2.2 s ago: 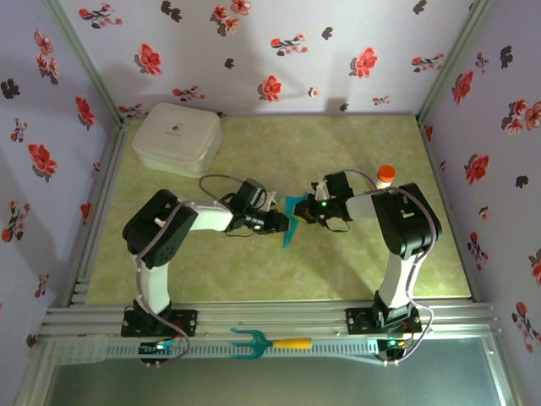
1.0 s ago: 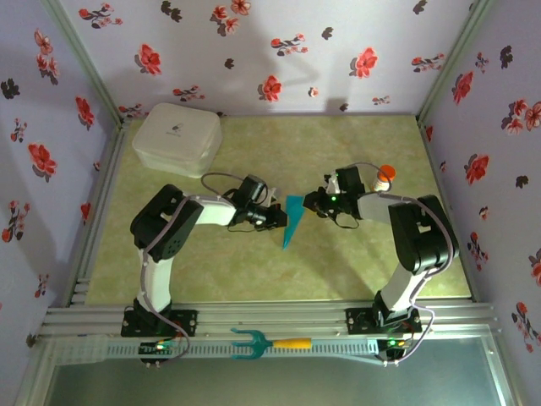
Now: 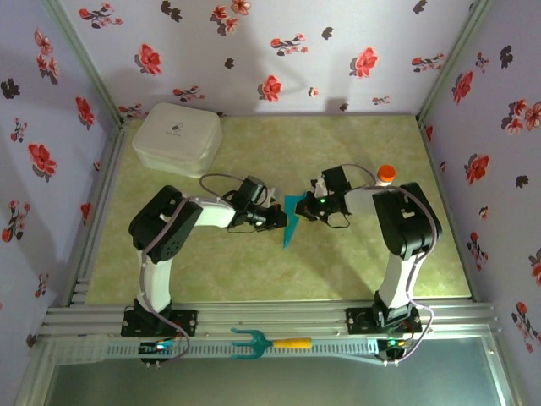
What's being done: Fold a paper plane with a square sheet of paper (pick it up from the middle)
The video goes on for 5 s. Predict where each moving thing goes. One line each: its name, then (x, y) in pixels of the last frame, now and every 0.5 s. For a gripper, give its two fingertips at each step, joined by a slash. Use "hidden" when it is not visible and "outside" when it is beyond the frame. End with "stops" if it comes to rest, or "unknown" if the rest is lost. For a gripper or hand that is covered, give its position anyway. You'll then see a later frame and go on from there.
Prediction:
robot's left gripper: (287, 224)/(287, 224) (280, 220)/(280, 220) (302, 224)/(302, 224) (297, 226)/(297, 226) (293, 231)/(293, 231) (291, 235)/(291, 235) (286, 239)/(287, 239) (276, 247)/(277, 247) (284, 222)/(285, 222) stops

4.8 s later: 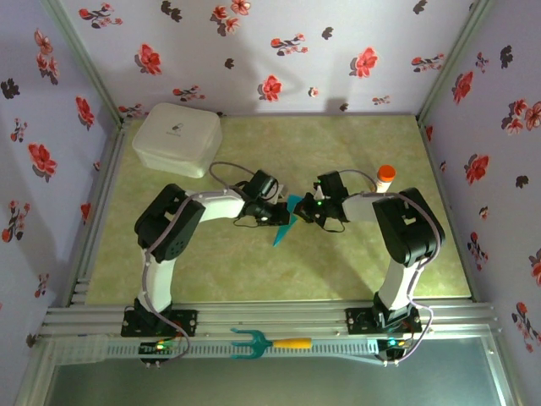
robot's right gripper: (295, 213)/(296, 214) (297, 211)/(297, 211) (300, 213)/(300, 213) (313, 201)/(313, 202) (312, 190)/(313, 191) (301, 206)/(302, 207) (311, 198)/(312, 199) (302, 212)/(303, 212) stops

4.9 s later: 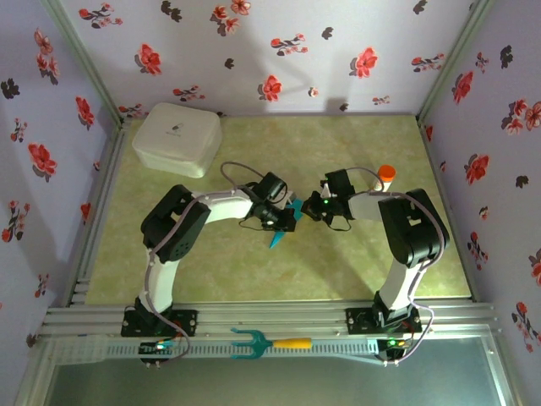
blue folded paper plane: (291, 217) (291, 217) (291, 217) (290, 217) (289, 217) (288, 217) (288, 217) (288, 217) (290, 219) (285, 214) (275, 210)
robot's left gripper: (294, 231)/(294, 231) (289, 234)/(289, 234) (280, 244)/(280, 244) (274, 239)/(275, 240) (274, 219)/(277, 218) (275, 221)/(279, 221) (275, 227)/(280, 226) (277, 228)/(283, 227) (284, 231)/(289, 230) (287, 231)/(287, 231) (273, 218)/(273, 218)
robot's right gripper: (302, 212)/(303, 212) (302, 212)/(303, 212) (302, 212)/(303, 212) (301, 211)/(302, 212) (298, 211)/(298, 211) (303, 207)/(304, 208) (302, 219)/(304, 220) (297, 221)/(300, 223) (296, 226)/(298, 227) (298, 225)/(301, 227) (304, 217)/(307, 219)

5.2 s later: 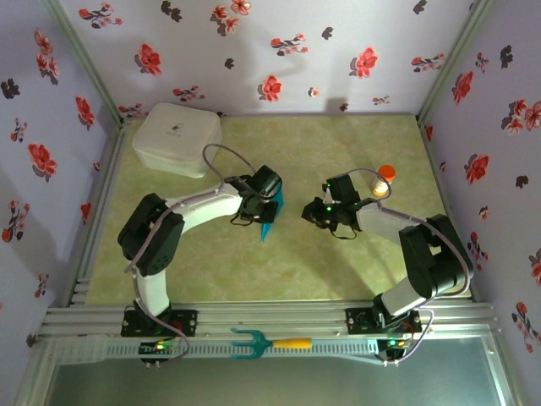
robot's left gripper: (267, 217)/(267, 218) (264, 222)/(264, 222) (263, 223)/(265, 223) (262, 225)/(266, 225) (264, 226)/(270, 227) (264, 226)/(272, 226) (264, 227)/(273, 228) (261, 227)/(272, 228) (262, 218)/(275, 218) (230, 195)/(250, 193) (152, 191)/(184, 186)
robot's right gripper: (303, 216)/(307, 218) (302, 215)/(306, 218) (301, 217)/(305, 220) (301, 218)/(305, 220) (300, 219)/(304, 221) (301, 219)/(306, 222) (302, 219)/(307, 222) (302, 220)/(307, 222) (304, 216)/(310, 219) (322, 187)/(340, 190) (358, 184)/(385, 186)

